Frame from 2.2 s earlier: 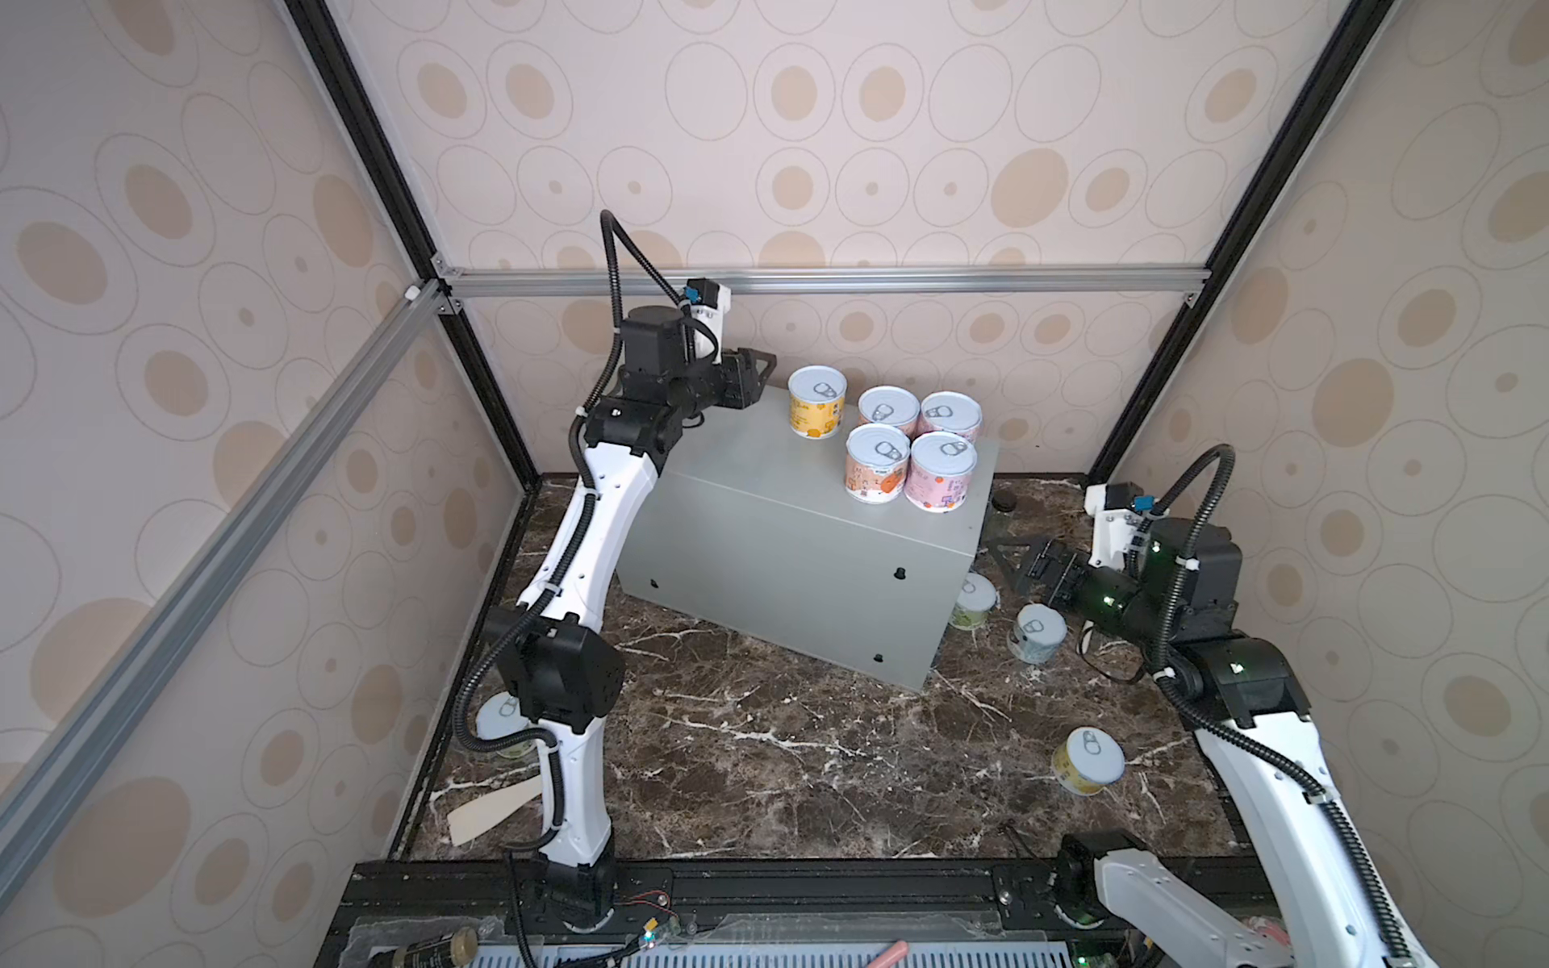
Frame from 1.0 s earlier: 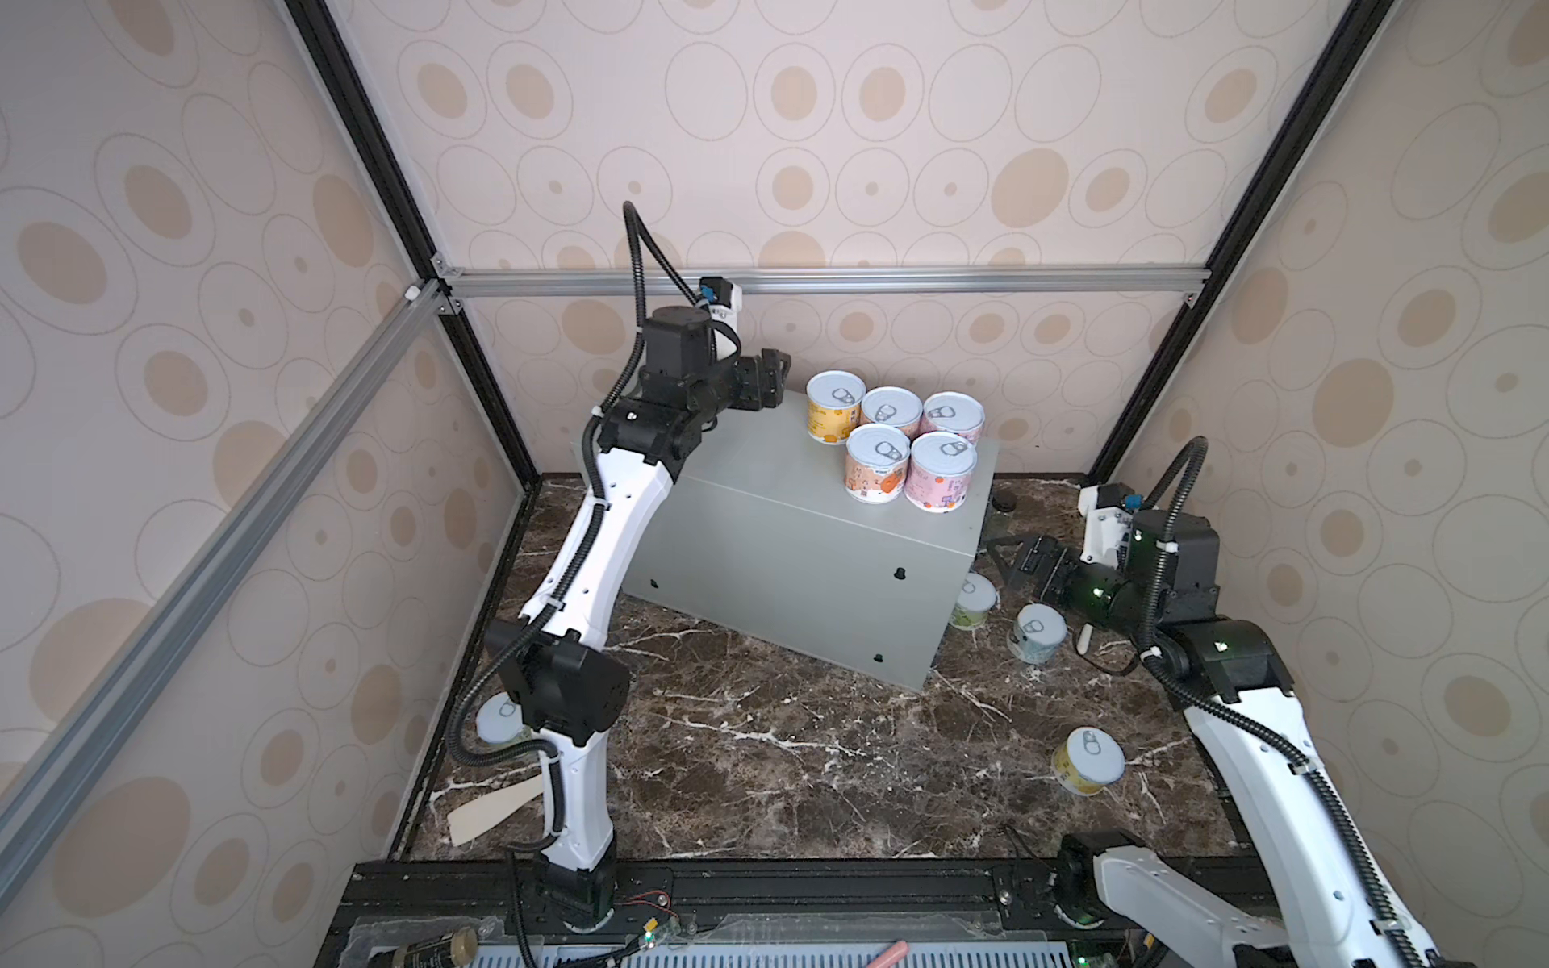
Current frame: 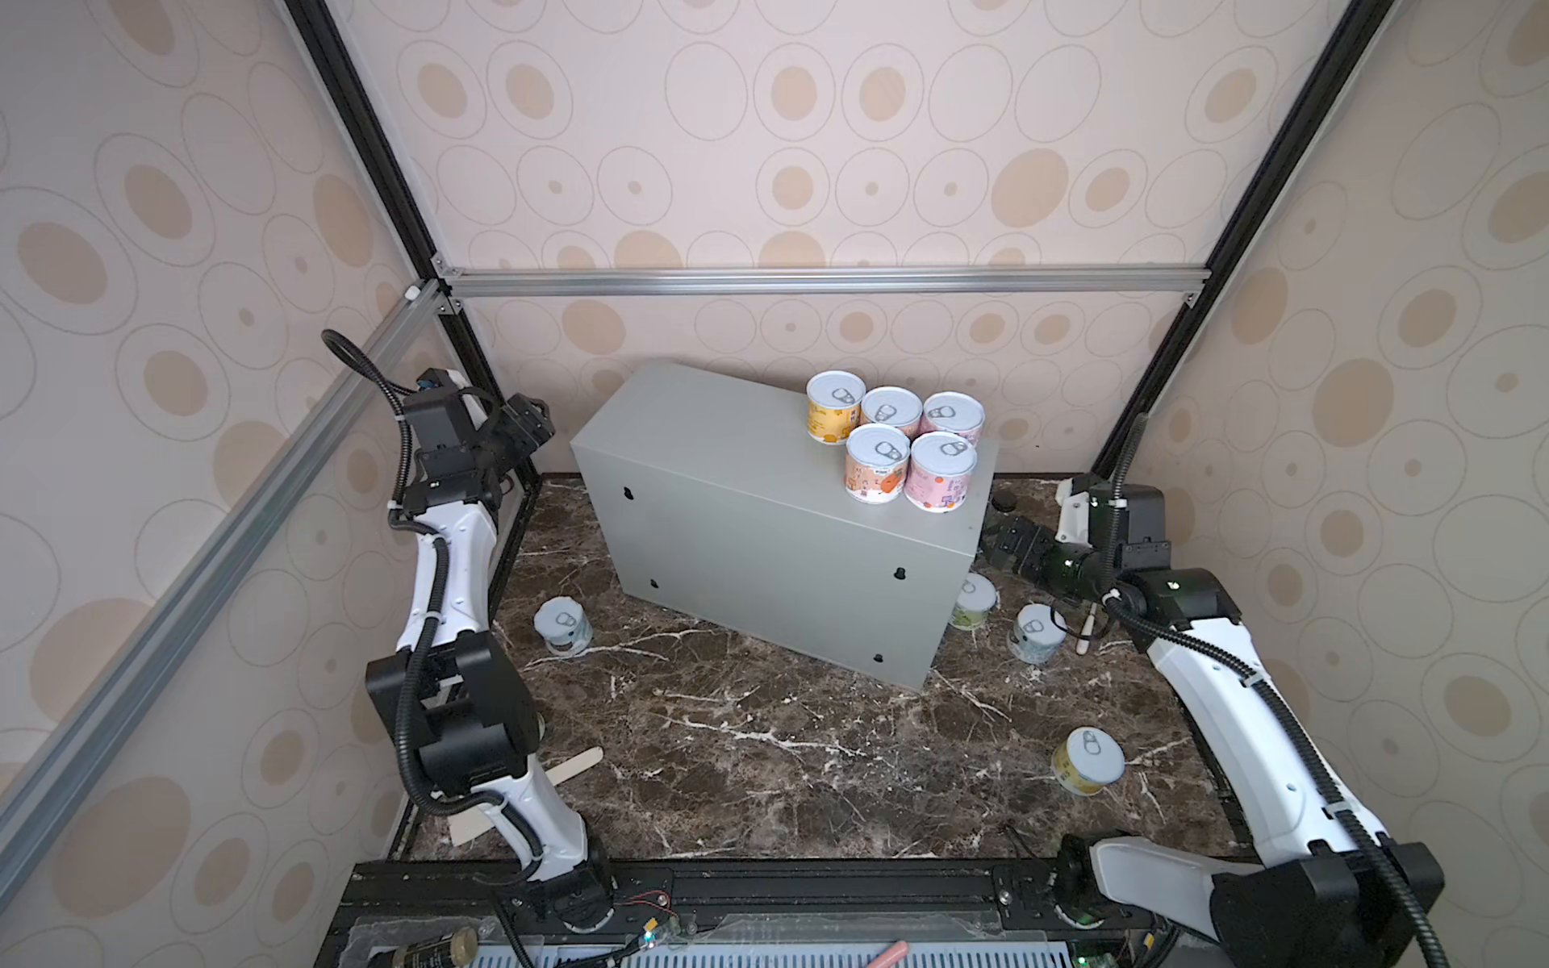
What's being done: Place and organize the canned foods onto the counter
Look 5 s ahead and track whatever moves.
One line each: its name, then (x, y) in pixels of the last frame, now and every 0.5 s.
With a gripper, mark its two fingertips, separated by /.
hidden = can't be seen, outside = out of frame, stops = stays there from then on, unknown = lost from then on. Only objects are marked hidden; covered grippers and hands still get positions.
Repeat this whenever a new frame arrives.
grey metal cabinet: (784, 520) (784, 520) (784, 520) (784, 521) (784, 522) (793, 519) (805, 514) (808, 513) (808, 513) (817, 509) (821, 508)
orange can: (888, 421) (888, 421) (888, 421) (889, 420) (890, 419) (894, 410) (895, 396) (895, 392) stops
pink can: (949, 426) (949, 426) (949, 426) (949, 424) (949, 420) (951, 406) (948, 387) (946, 382) stops
orange can: (876, 462) (876, 462) (876, 462) (879, 461) (884, 460) (897, 451) (908, 433) (910, 428) (910, 428) (919, 425) (922, 423)
pink can: (939, 472) (939, 472) (939, 472) (942, 469) (947, 464) (960, 448) (965, 425) (966, 419) (966, 419) (975, 415) (978, 414)
robot's left gripper: (504, 436)/(539, 404) (563, 438)/(598, 413) (563, 451)/(601, 427) (543, 459)/(583, 435) (534, 474)/(575, 449) (535, 496)/(578, 470) (551, 509)/(595, 485) (548, 506)/(598, 482) (531, 509)/(590, 480) (558, 543)/(619, 517) (588, 598)/(646, 576)
robot's right gripper: (981, 537)/(1030, 563) (976, 523)/(1026, 550) (978, 506)/(1028, 535) (977, 504)/(1027, 532) (977, 493)/(1029, 517) (980, 471)/(1033, 493) (978, 445)/(1029, 467) (983, 454)/(1035, 475) (1010, 467)/(1068, 490) (1007, 557)/(1067, 582) (1009, 617)/(1068, 648)

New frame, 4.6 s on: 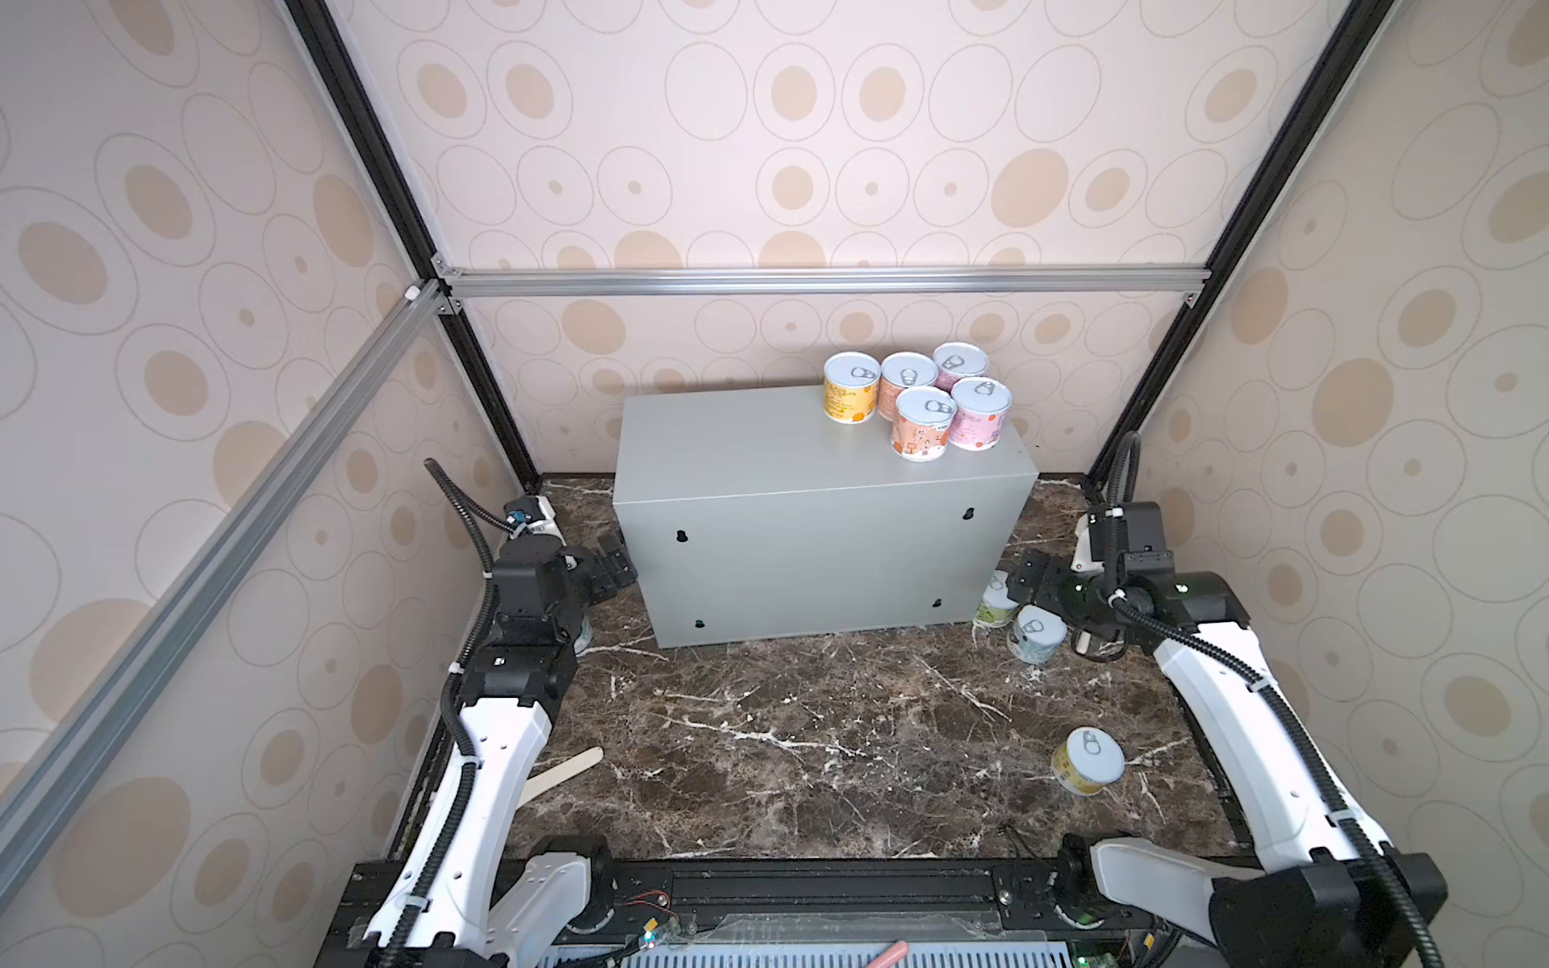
yellow can: (1087, 760) (1087, 760) (1087, 760) (1087, 760) (1087, 760) (1087, 760) (1087, 760) (1087, 760) (1077, 754) (1047, 735) (1038, 729)
robot's left gripper: (564, 559)/(624, 533) (592, 612)/(648, 589) (619, 655)/(666, 631) (642, 655)/(686, 634) (656, 655)/(699, 637) (657, 654)/(700, 637) (658, 654)/(701, 637) stops
robot's right gripper: (1009, 578)/(1069, 605) (1017, 632)/(1076, 665) (1054, 683)/(1116, 726) (1083, 711)/(1144, 761) (1050, 707)/(1109, 753) (1013, 699)/(1068, 739) (1059, 687)/(1121, 732) (1079, 722)/(1136, 776) (1053, 717)/(1106, 768) (1014, 708)/(1067, 750) (1008, 695)/(1067, 728)

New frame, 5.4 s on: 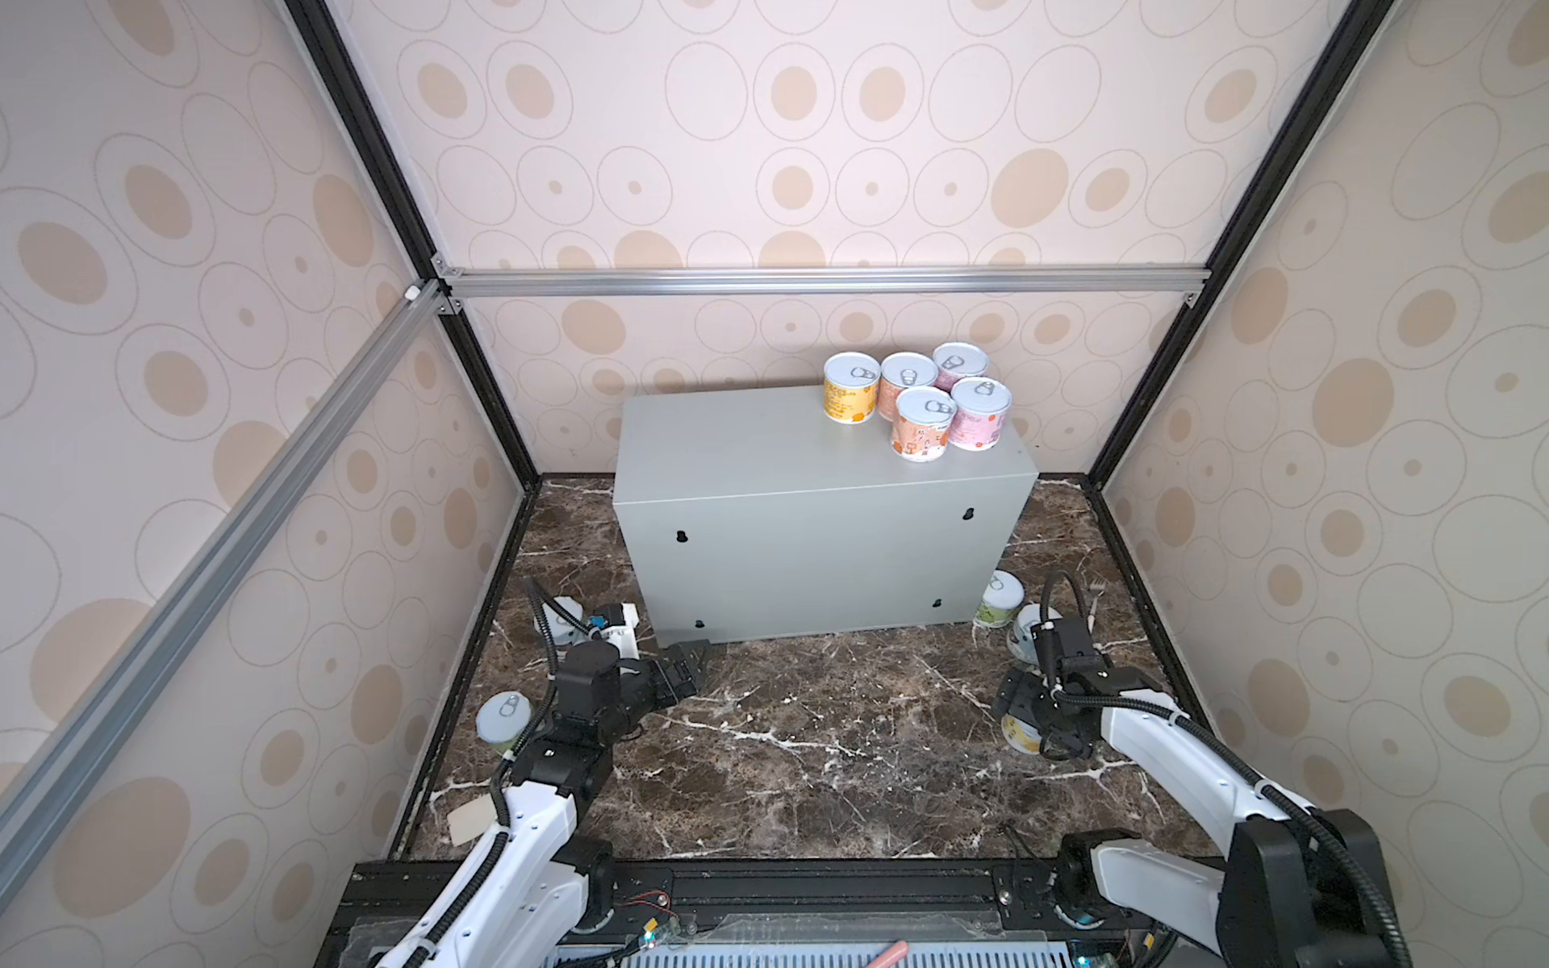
yellow can: (1031, 724) (1026, 720) (1020, 707) (1016, 680) (1010, 650) (1012, 612) (969, 567) (912, 532) (877, 503) (856, 481) (860, 466)
robot's left gripper: (667, 662)/(710, 645) (663, 661)/(707, 643) (657, 663)/(702, 644) (640, 636)/(692, 620) (613, 615)/(673, 602) (598, 588)/(664, 579) (605, 587)/(670, 580) (618, 609)/(680, 602) stops
robot's right gripper: (1004, 702)/(1060, 732) (998, 710)/(1049, 733) (994, 702)/(1041, 717) (986, 675)/(1035, 684) (978, 649)/(1026, 652) (995, 615)/(1045, 612) (950, 560)/(1001, 550) (861, 548)/(910, 528) (844, 510)/(895, 488) (822, 487)/(872, 466) (839, 466)/(889, 449)

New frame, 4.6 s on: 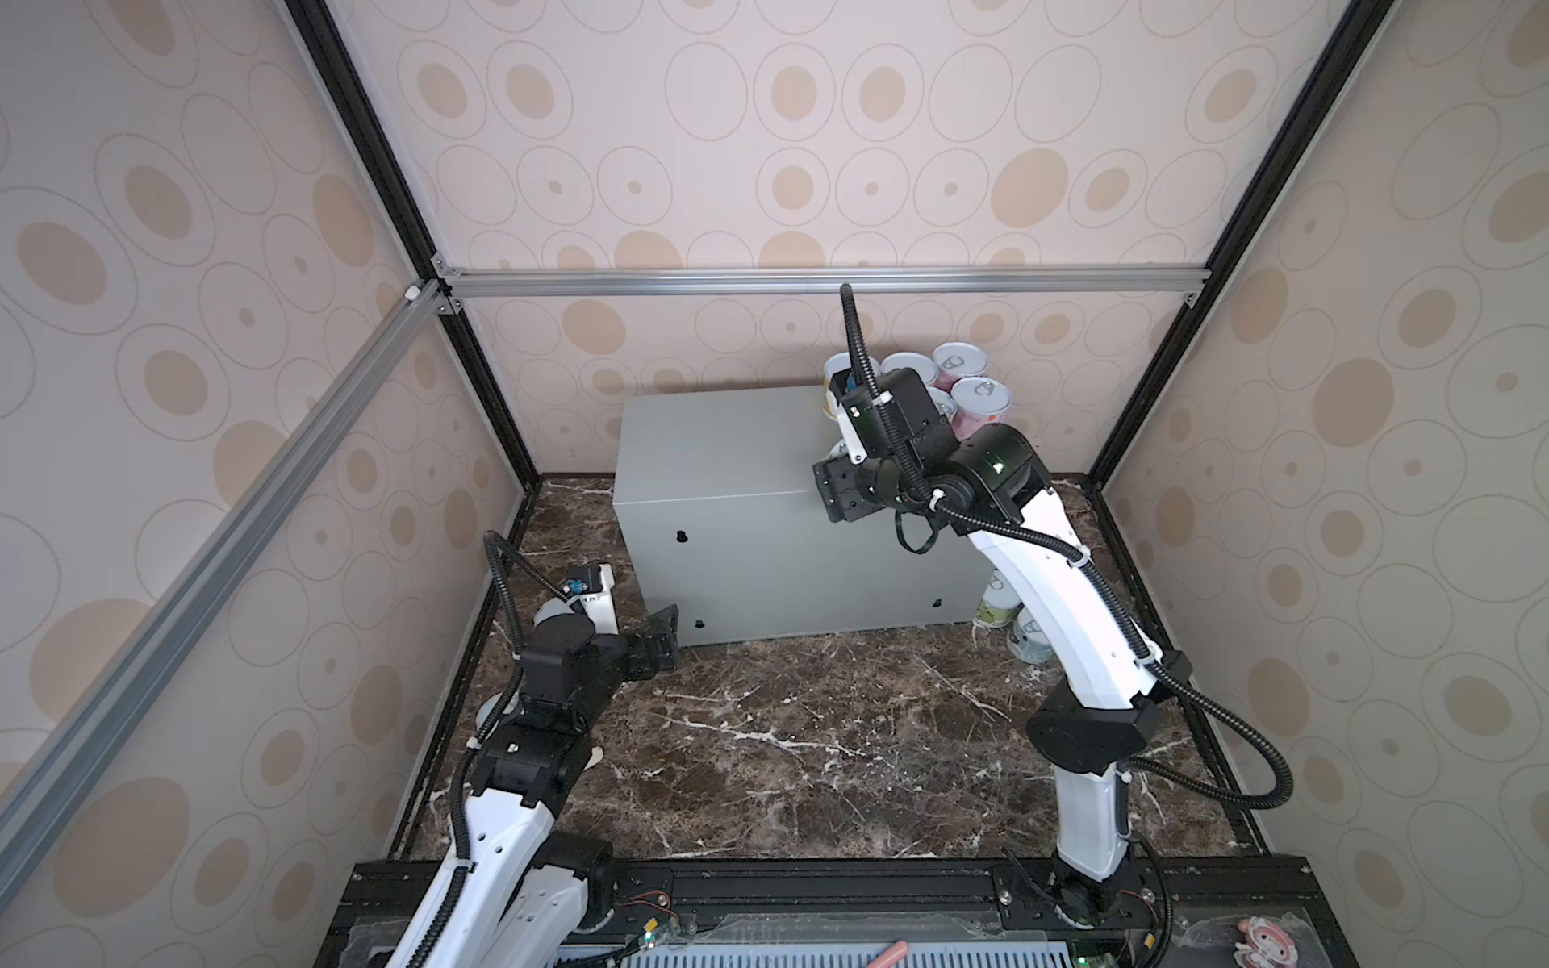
yellow can: (852, 477) (862, 463) (865, 452) (861, 446) (859, 445) (859, 445) (859, 445) (859, 441) (862, 435) stops
robot's right gripper: (823, 482)/(873, 462) (839, 465)/(889, 448) (835, 456)/(885, 440) (830, 454)/(885, 437) (827, 453)/(887, 435) (833, 446)/(901, 426) (857, 452)/(890, 439) (824, 481)/(847, 471) (832, 472)/(853, 465) (831, 466)/(852, 461) (833, 476)/(871, 463)

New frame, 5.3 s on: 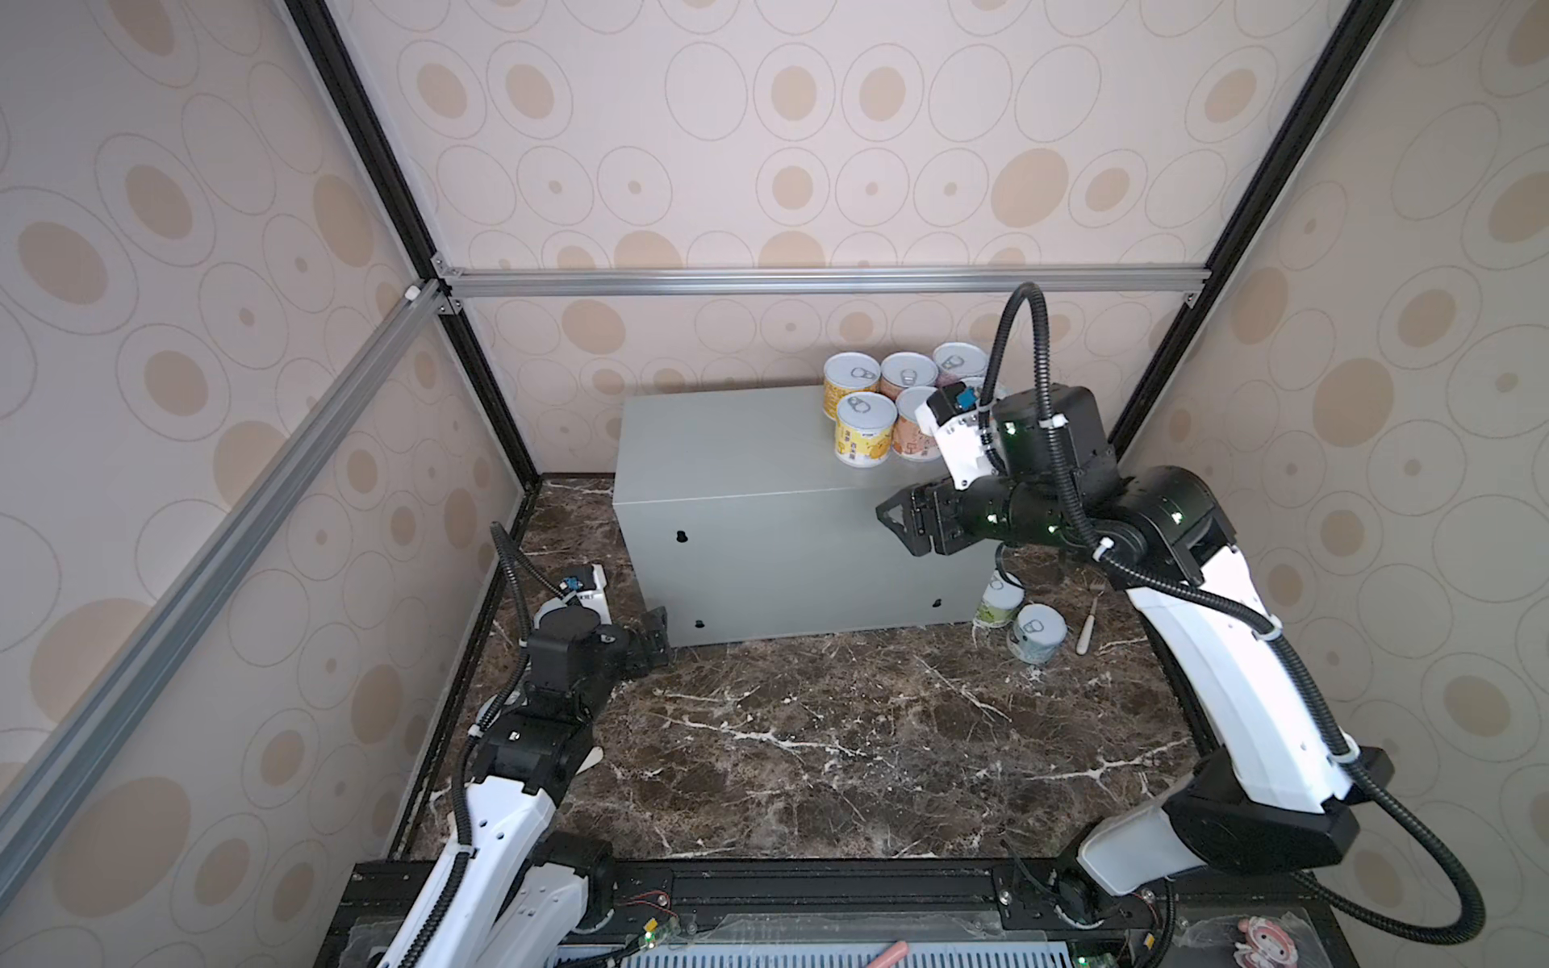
pale blue can: (1036, 634) hidden (1036, 634) (1036, 634) (1036, 634) (1036, 634) (1031, 634) (1033, 639) (997, 663) (916, 637) (842, 598)
robot's left gripper: (602, 623)/(665, 610) (598, 635)/(660, 618) (629, 653)/(686, 636) (670, 676)/(728, 667) (675, 677)/(732, 669) (685, 682)/(742, 676) (686, 676)/(742, 670) (686, 673)/(742, 667) (672, 666)/(729, 660) (657, 659)/(717, 652) (639, 627)/(704, 626)
robot's right gripper: (878, 512)/(925, 492) (936, 610)/(997, 586) (999, 654)/(1067, 661) (1010, 654)/(1071, 679) (1019, 657)/(1075, 689) (1015, 638)/(1067, 669) (1013, 618)/(1059, 649) (1017, 623)/(1057, 647) (978, 650)/(1022, 664) (894, 656)/(939, 647) (820, 607)/(863, 577)

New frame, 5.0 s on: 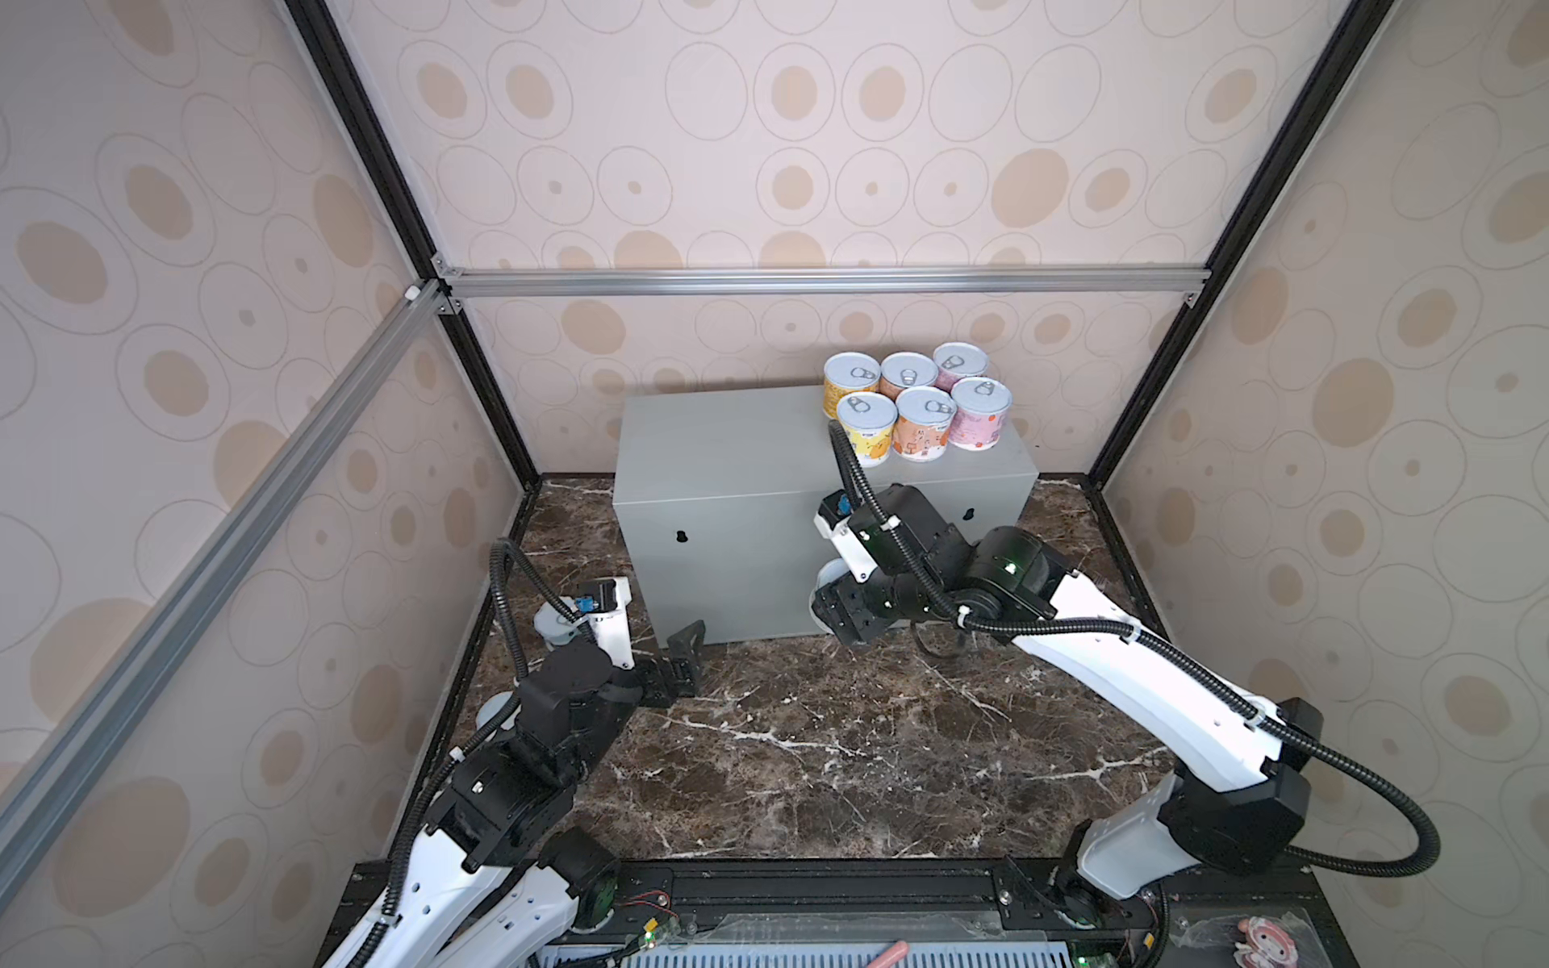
pale blue can: (842, 598) (813, 627) (823, 719) (803, 719) (794, 716) (789, 716) (788, 717) (796, 709) (809, 657) (825, 592) (808, 523)
robot's right gripper: (820, 607)/(863, 577) (794, 637)/(833, 604) (796, 729)/(832, 699) (772, 732)/(813, 700) (786, 764)/(826, 724) (768, 755)/(807, 716) (771, 741)/(802, 712) (785, 744)/(817, 715) (797, 682)/(836, 656) (811, 623)/(856, 595) (776, 538)/(828, 509)

